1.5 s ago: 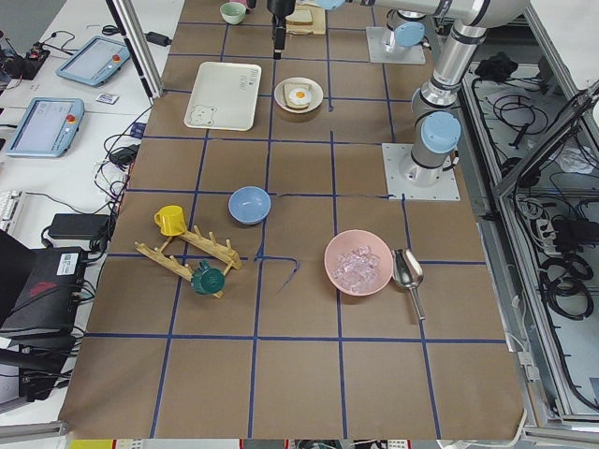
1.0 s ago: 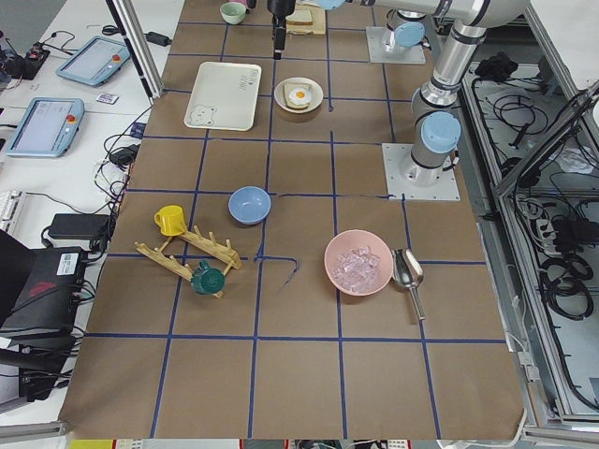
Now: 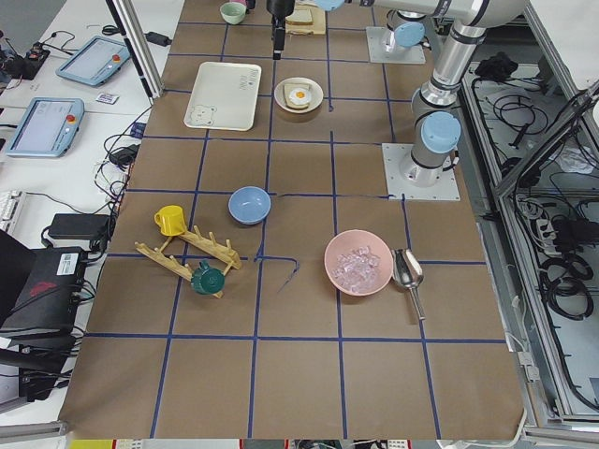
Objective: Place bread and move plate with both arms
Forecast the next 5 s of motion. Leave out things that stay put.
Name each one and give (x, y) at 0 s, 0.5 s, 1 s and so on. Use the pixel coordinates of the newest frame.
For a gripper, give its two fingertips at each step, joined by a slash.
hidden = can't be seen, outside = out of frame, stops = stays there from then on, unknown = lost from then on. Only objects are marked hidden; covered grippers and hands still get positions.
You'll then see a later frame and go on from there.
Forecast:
robot's right gripper: outside outside outside outside outside (282, 1)/outside (287, 14)/(291, 1) (292, 23)/(296, 13) (294, 23)/(298, 14) (295, 25)/(299, 17) (297, 23)/(298, 20)

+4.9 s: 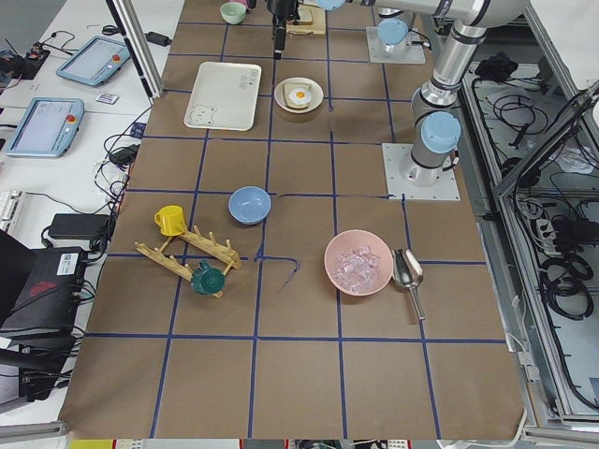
plain bread slice: (299, 17) (299, 15) (299, 12) (299, 8) (300, 11) (304, 32) (308, 52) (307, 68) (305, 83) (301, 88) (299, 89)
robot's right gripper: (296, 24)/(298, 20) (297, 21)/(297, 20) (296, 14)/(296, 14) (294, 4)/(294, 4) (293, 1)/(293, 1) (295, 21)/(296, 20) (302, 51)/(303, 51) (302, 72)/(302, 72) (300, 81)/(300, 81) (294, 86)/(295, 85) (279, 69)/(288, 59)

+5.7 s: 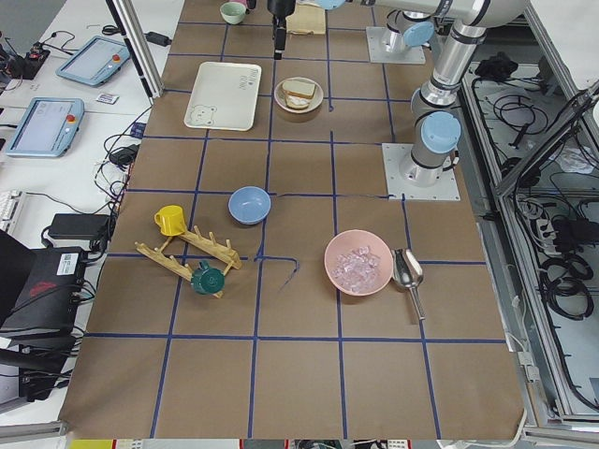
plain bread slice: (299, 89) (299, 89) (299, 89) (299, 89) hidden hidden hidden hidden (274, 84) (251, 81) hidden
round cream plate: (299, 95) (299, 95) (299, 95) (299, 95) (299, 95) (299, 95) (296, 95) (290, 93) (275, 91) (252, 87) (237, 89)
bread slice with fried egg: (298, 95) (298, 95) (298, 95) (298, 95) (298, 95) (298, 95) (295, 95) (289, 93) (274, 91) (251, 87) (236, 90)
robot's left gripper: (277, 61)/(276, 42) (278, 65)/(277, 48) (286, 94)/(283, 76) (294, 112)/(291, 95) (300, 119)/(297, 102) (304, 119)/(302, 105) (303, 116)/(302, 111) (298, 113)/(298, 112) (284, 105)/(284, 104) (258, 99)/(258, 98) (233, 102)/(233, 102)
robot's right gripper: (282, 15)/(287, 3) (288, 6)/outside (286, 1)/outside outside outside outside outside outside stops

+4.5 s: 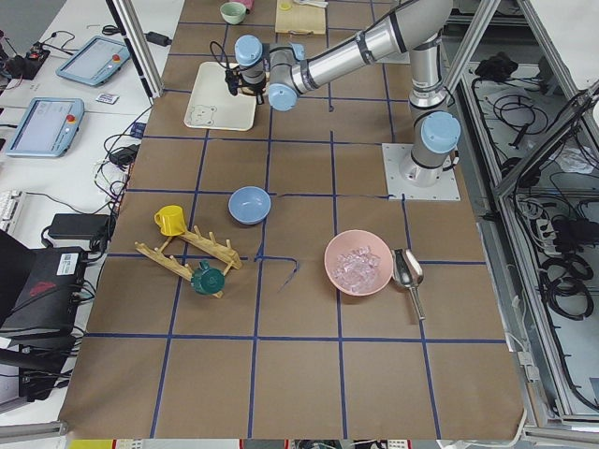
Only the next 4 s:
plain bread slice: (251, 81) hidden hidden hidden hidden (223, 86) stops
round cream plate: (253, 87) (238, 89) (224, 91) stops
bread slice with fried egg: (252, 87) (237, 89) (223, 92) stops
robot's left gripper: (260, 99)/(260, 98) (234, 102)/(234, 101) (228, 108)/(228, 107) (229, 110)/(229, 109) (230, 111)/(228, 99) (244, 92)/(240, 71) (274, 66)/(271, 45) (288, 63)/(288, 44) (281, 66)/(282, 48)

